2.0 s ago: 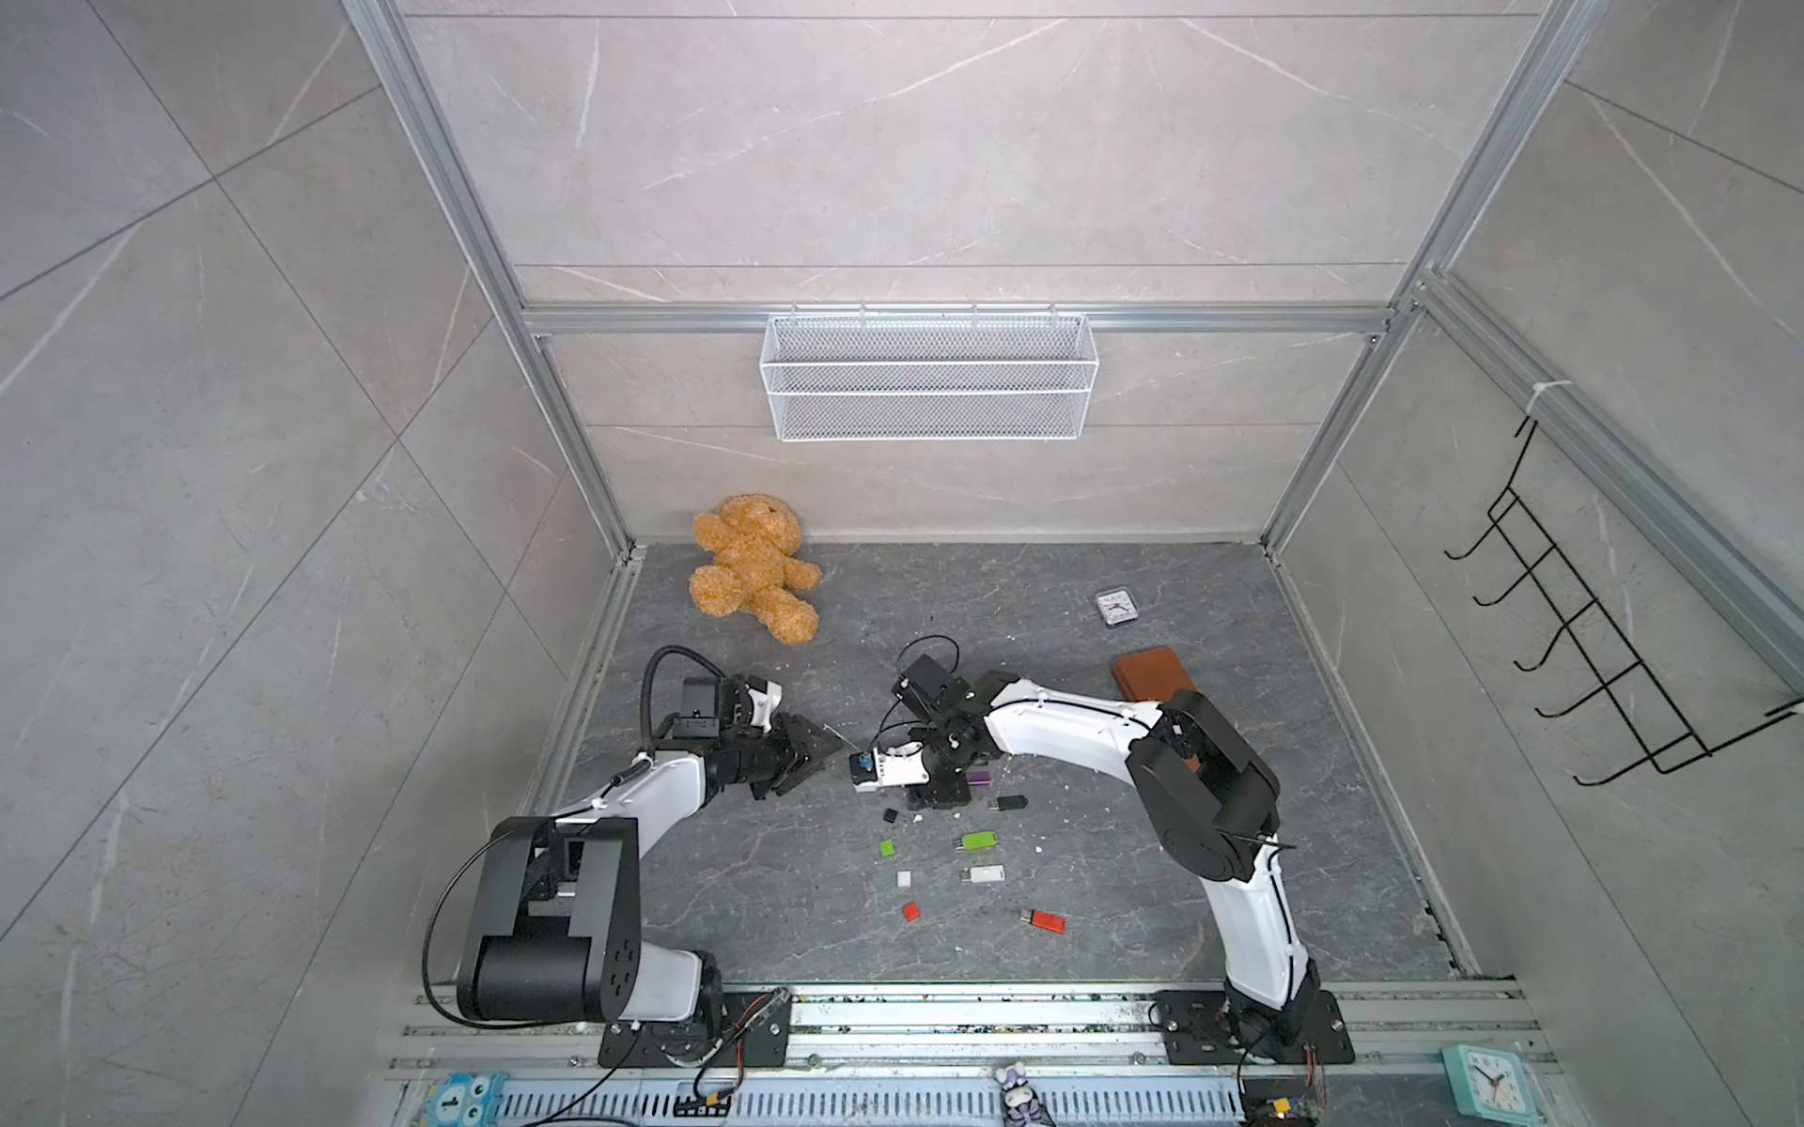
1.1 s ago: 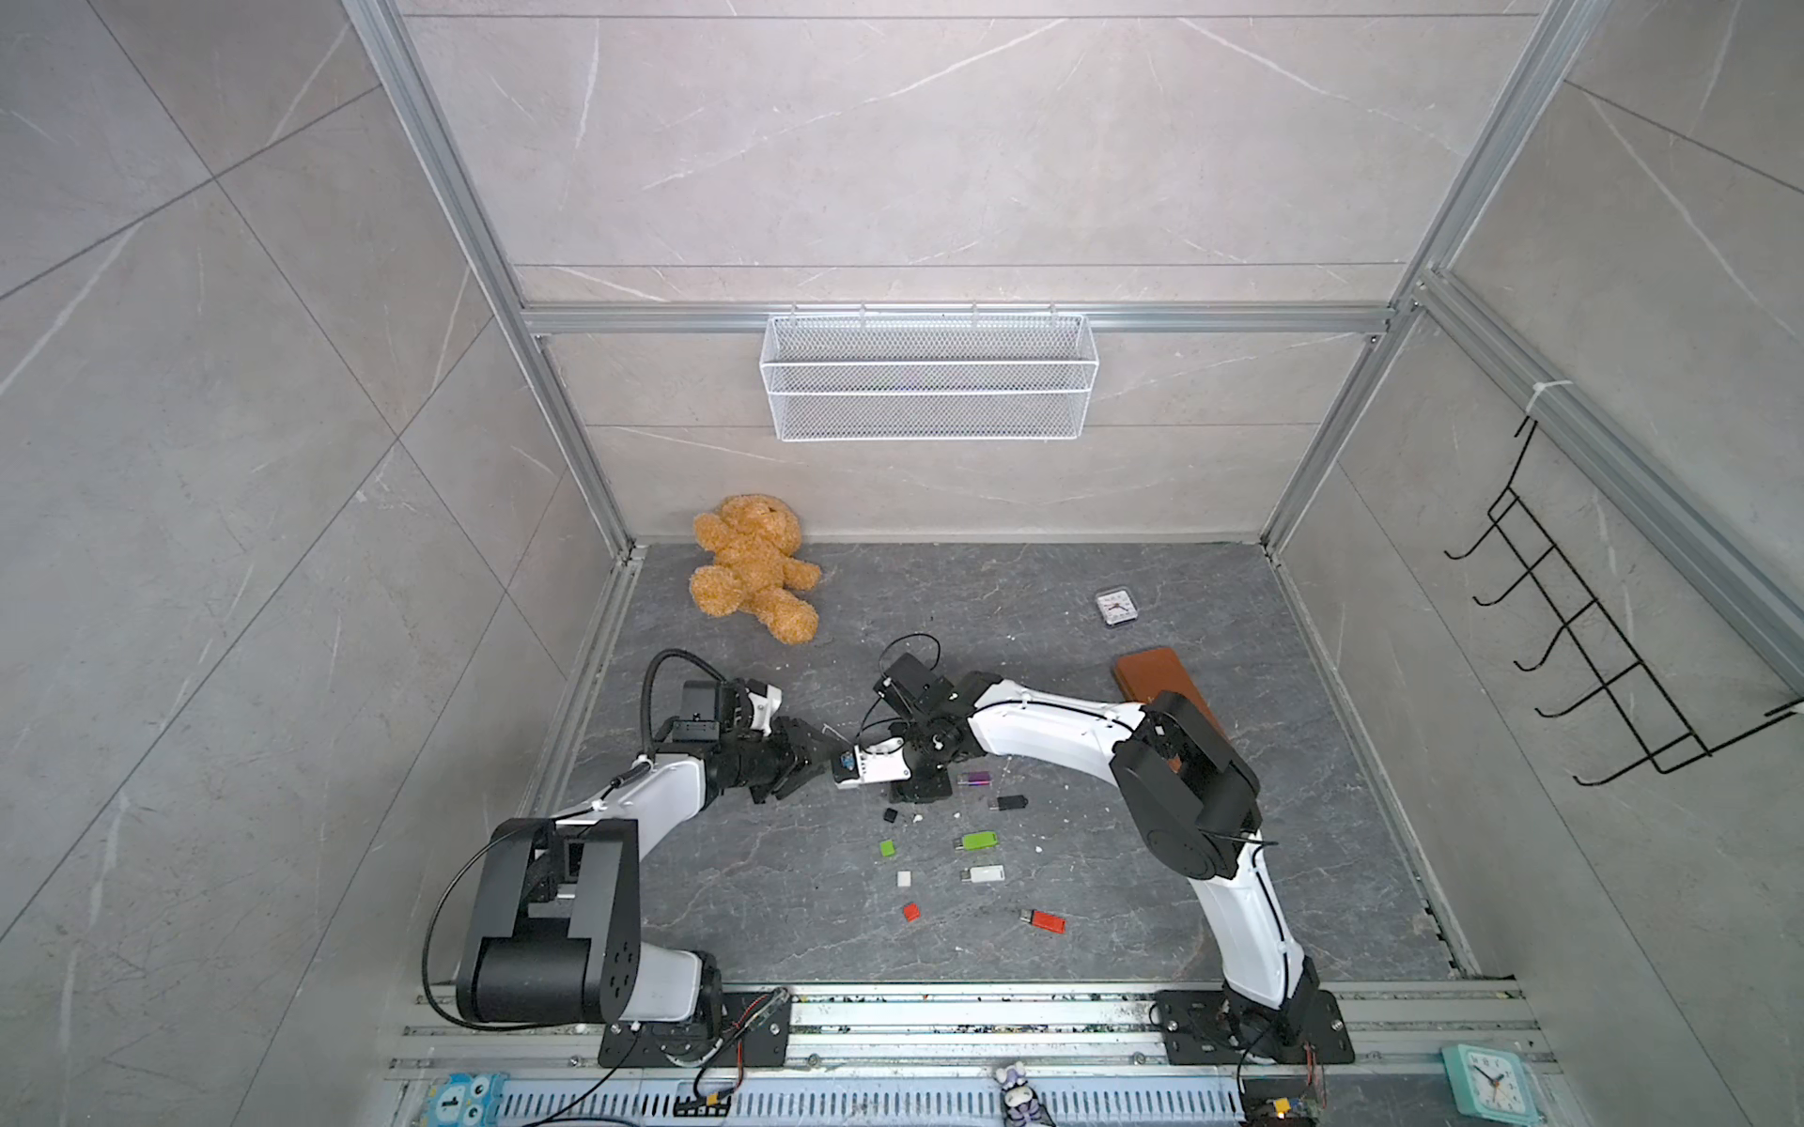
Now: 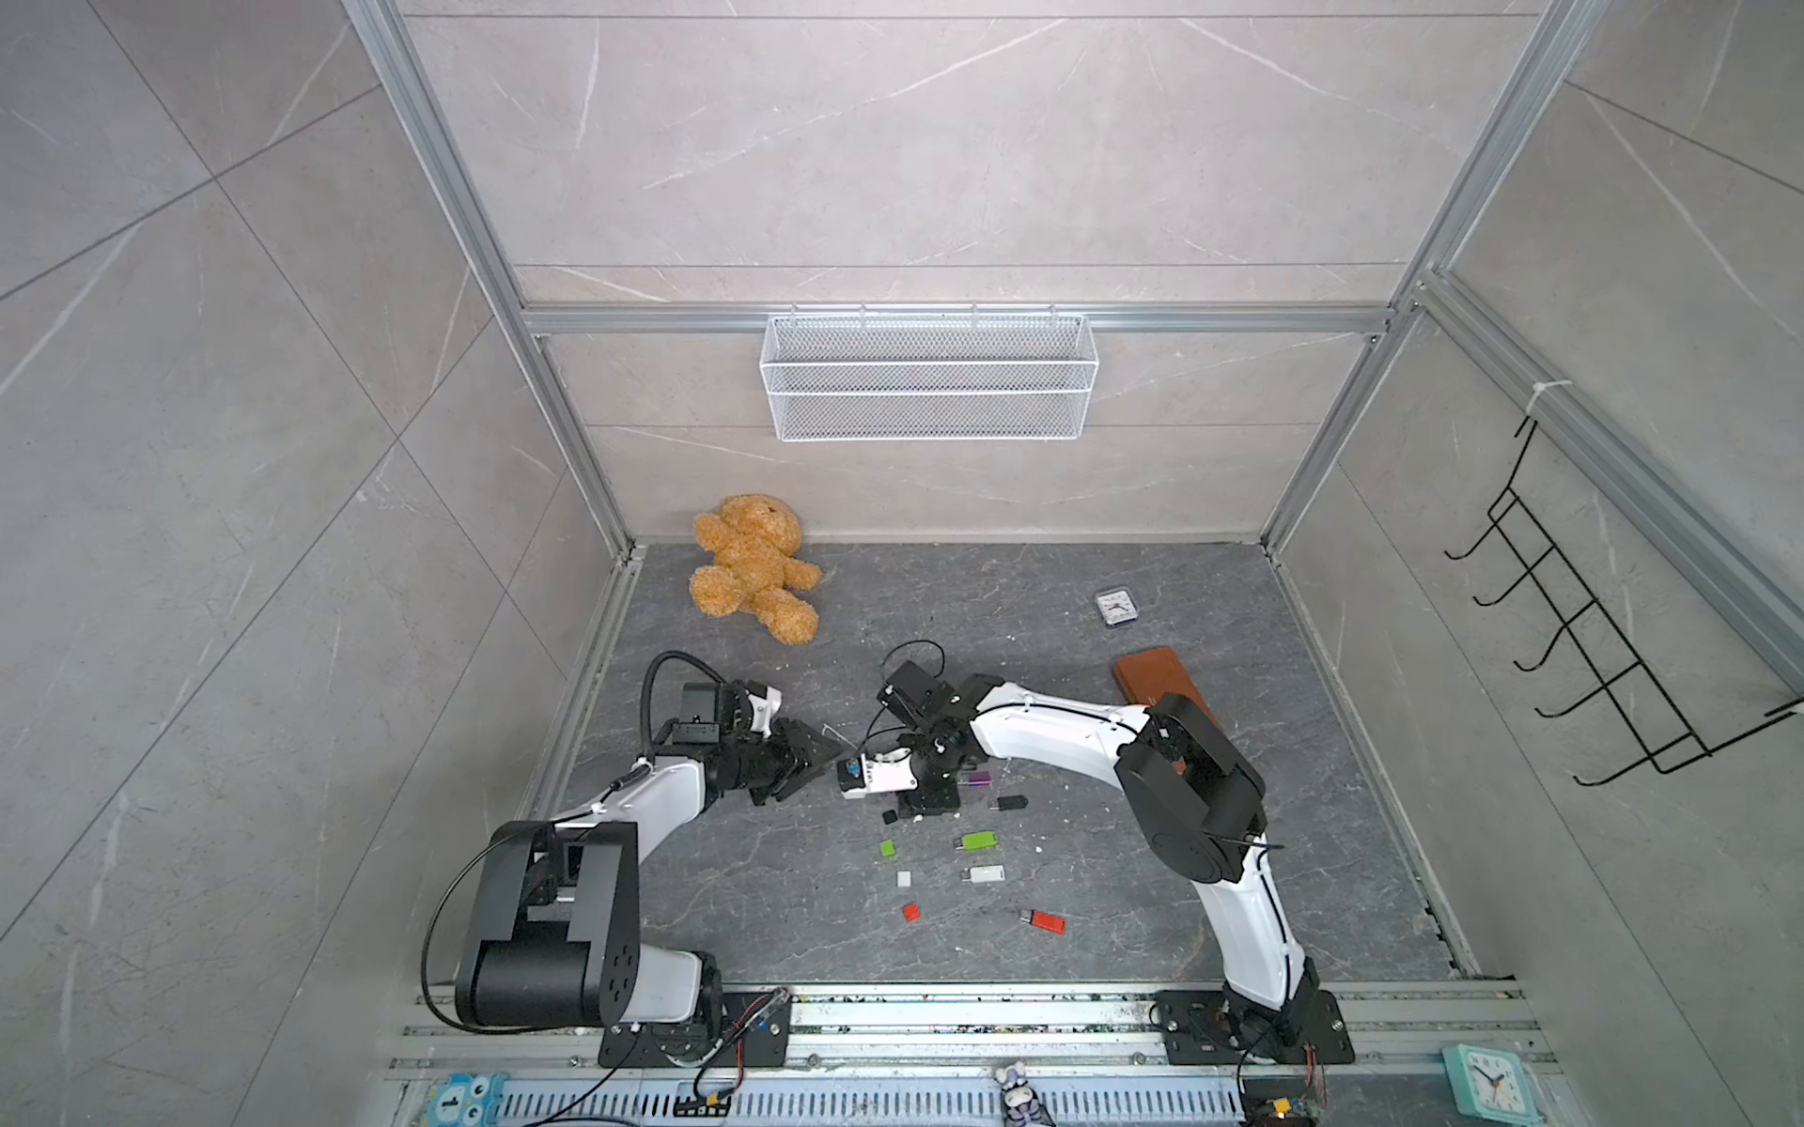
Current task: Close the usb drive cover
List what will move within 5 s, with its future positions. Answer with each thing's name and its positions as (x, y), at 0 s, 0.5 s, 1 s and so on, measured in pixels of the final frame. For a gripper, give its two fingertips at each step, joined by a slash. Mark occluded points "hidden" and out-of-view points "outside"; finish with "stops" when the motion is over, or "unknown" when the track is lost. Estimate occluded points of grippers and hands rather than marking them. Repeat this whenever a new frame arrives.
robot's left gripper: (823, 766)/(839, 749) (822, 767)/(838, 749) (822, 767)/(838, 749) (822, 769)/(838, 751) (822, 769)/(838, 751) (822, 770)/(838, 752) (829, 772)/(844, 754) (848, 784)/(860, 768) (865, 791)/(875, 776) stops
robot's right gripper: (907, 815)/(903, 794) (904, 813)/(905, 791) (902, 813)/(904, 791) (901, 807)/(904, 791) (899, 809)/(903, 791) (898, 804)/(901, 792) (891, 805)/(893, 793) (890, 805)/(893, 793) (884, 797)/(886, 785) (879, 791)/(882, 779) (881, 781)/(885, 769)

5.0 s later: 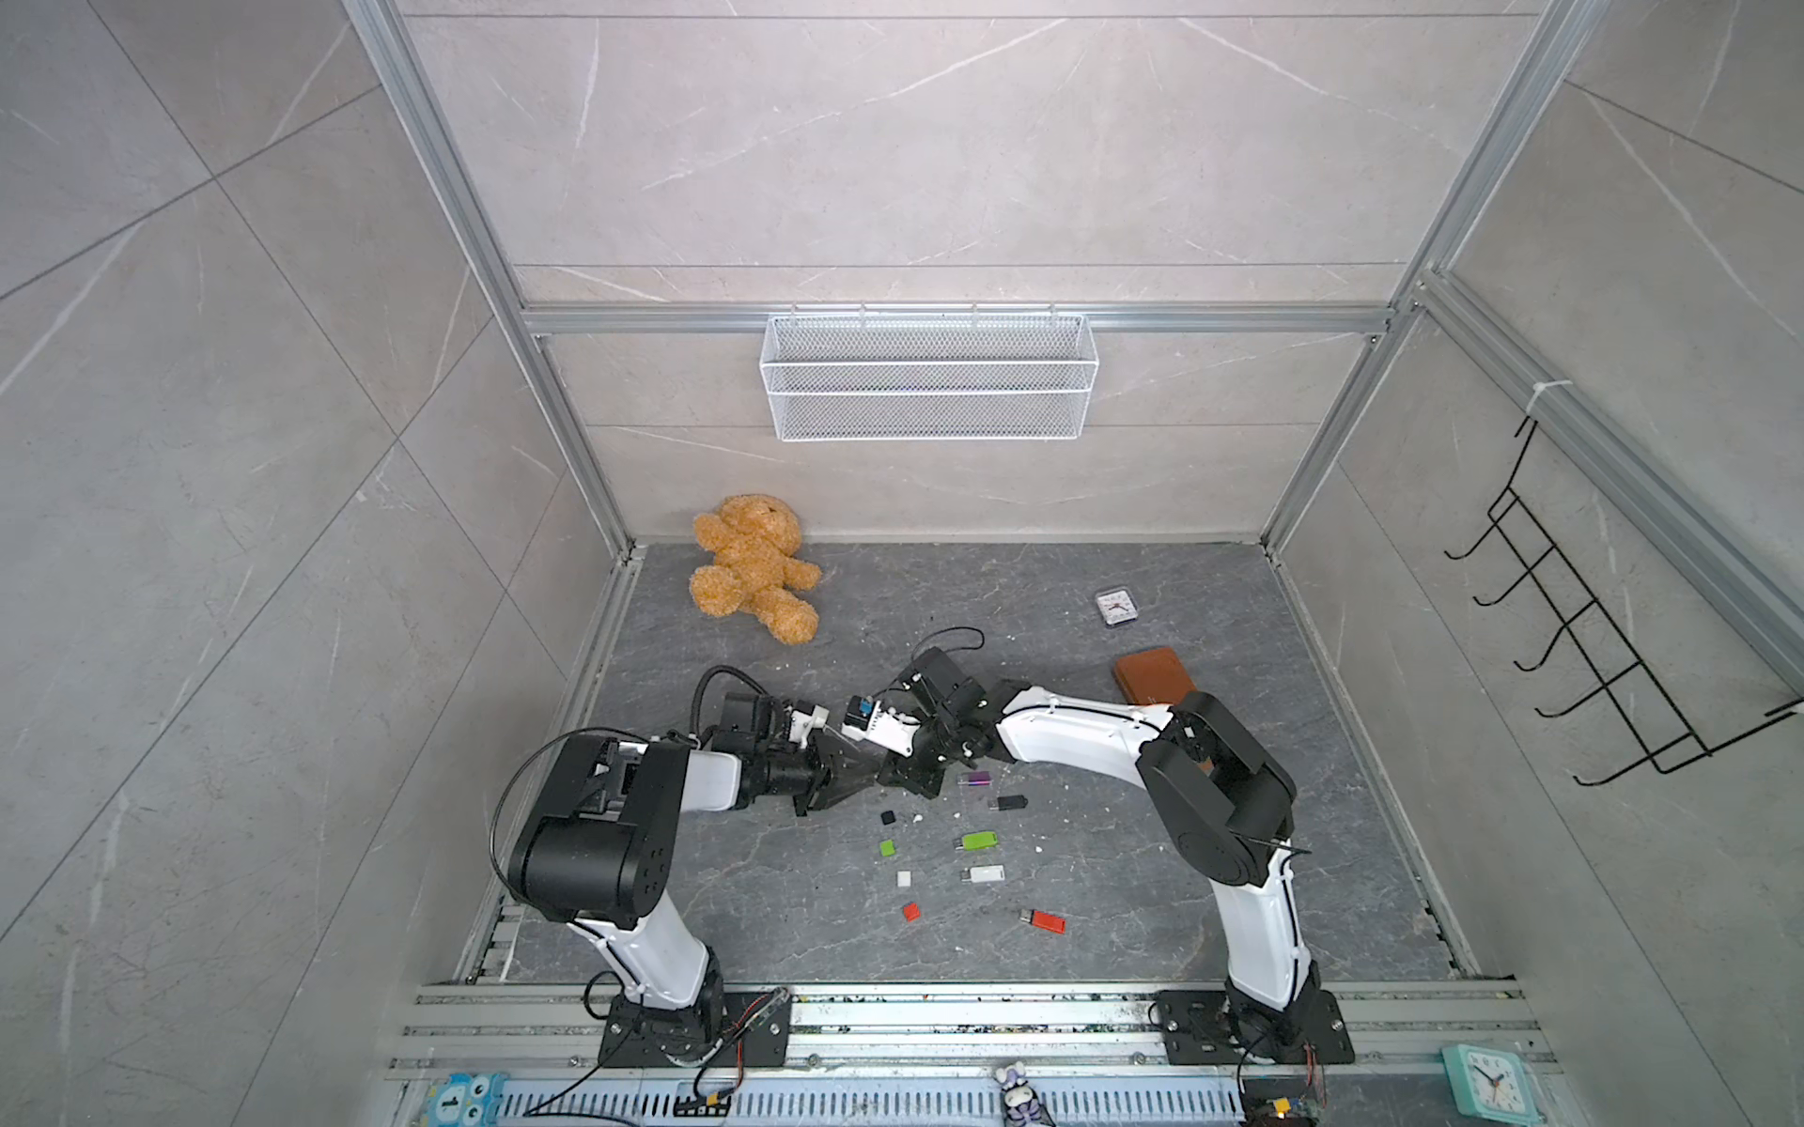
purple usb drive: (975, 778) (975, 778) (975, 778) (975, 778) (975, 778) (975, 778) (975, 778) (975, 778) (950, 769) (924, 762) (908, 759)
robot's right gripper: (881, 781)/(885, 769) (879, 781)/(882, 769) (880, 781)/(884, 769) (884, 781)/(889, 762) (938, 758)/(941, 736) (972, 775)/(973, 753) (980, 789)/(982, 766) (981, 785)/(982, 768) (965, 779)/(966, 770) (923, 768)/(925, 759) (913, 769)/(915, 759)

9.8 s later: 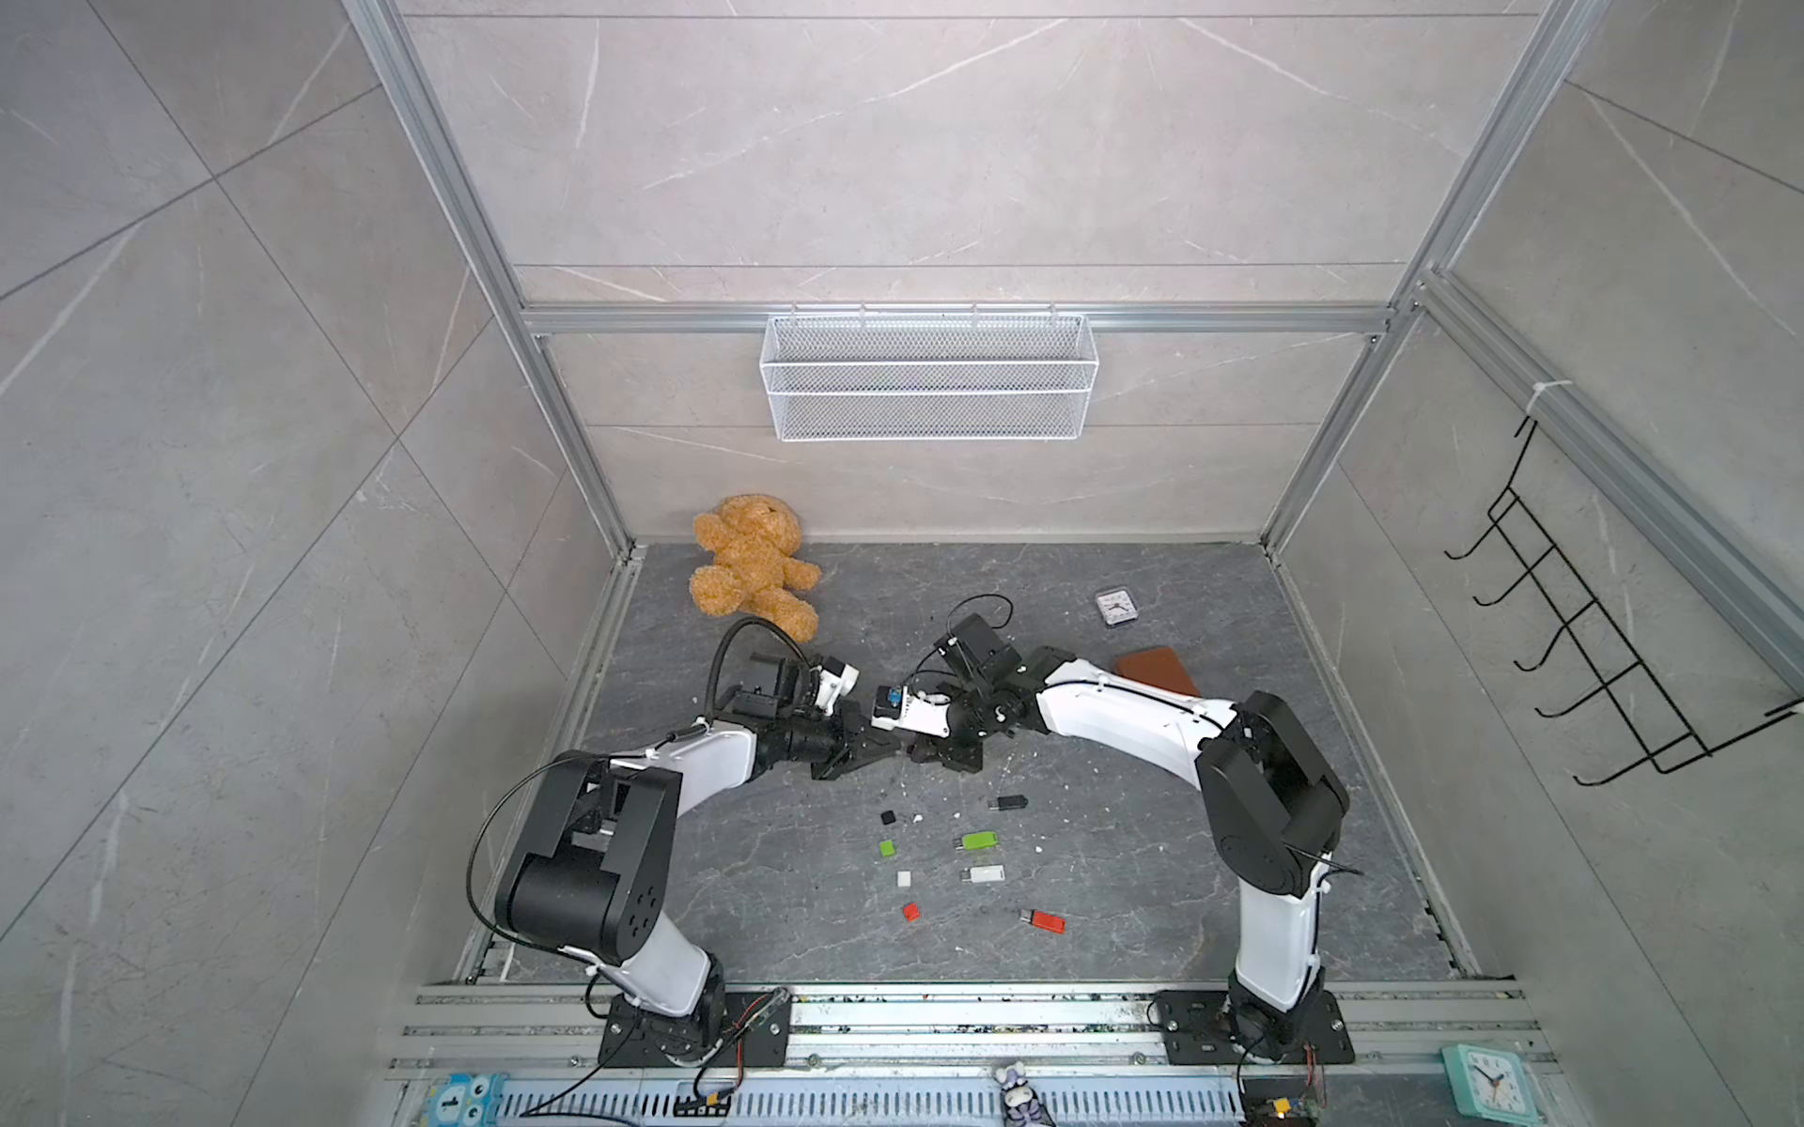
robot's left gripper: (900, 750)/(902, 748) (901, 747)/(903, 745) (901, 741)/(903, 739) (904, 745)/(906, 743) (883, 759)/(899, 745) (846, 750)/(864, 734) (838, 759)/(856, 743) (811, 754)/(833, 739) (793, 759)/(816, 743) stops
robot's right gripper: (913, 757)/(913, 748) (912, 756)/(913, 747) (909, 749)/(911, 741) (915, 755)/(917, 746) (928, 741)/(929, 732) (939, 744)/(938, 735) (943, 751)/(941, 734) (929, 745)/(938, 730) (892, 809)/(907, 794) (881, 820)/(899, 804) (883, 825)/(901, 808)

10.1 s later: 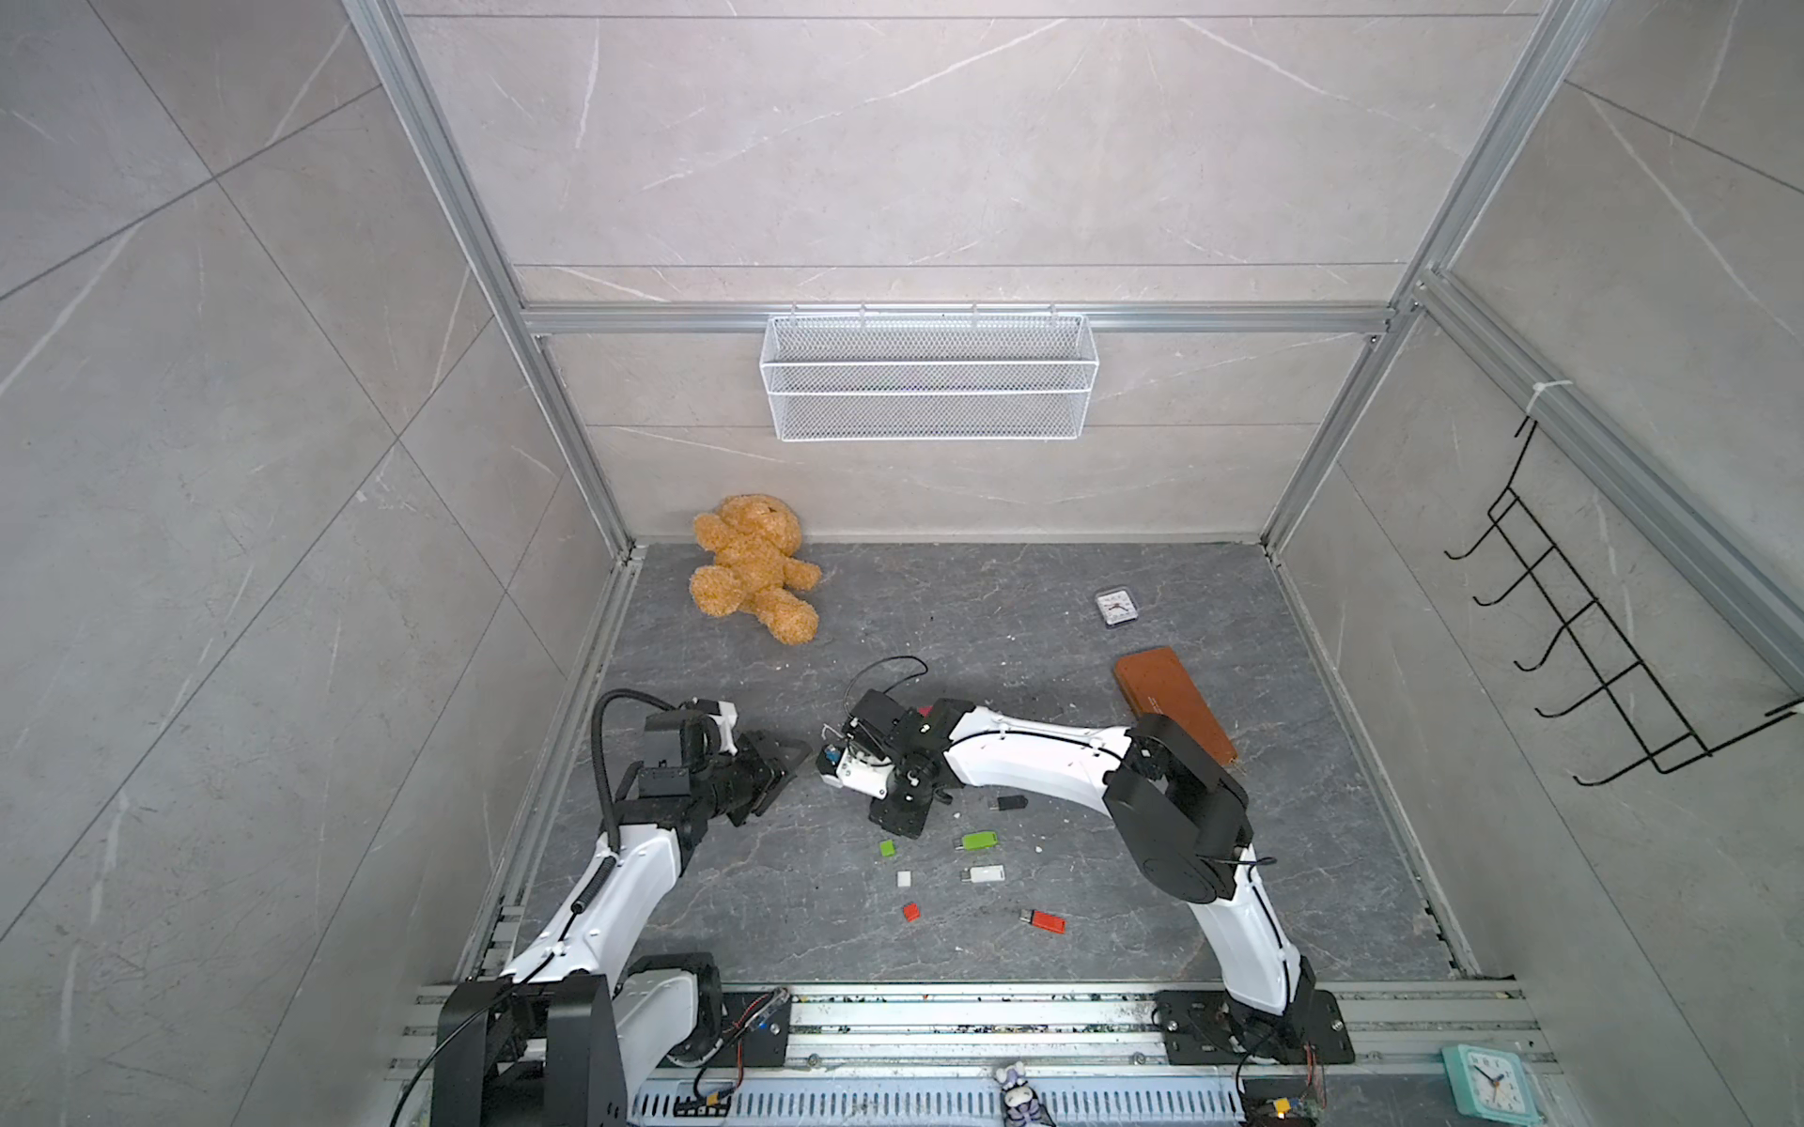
robot's left gripper: (793, 769)/(808, 747) (798, 780)/(808, 759) (828, 806)/(835, 790) (862, 809)/(870, 795) stops

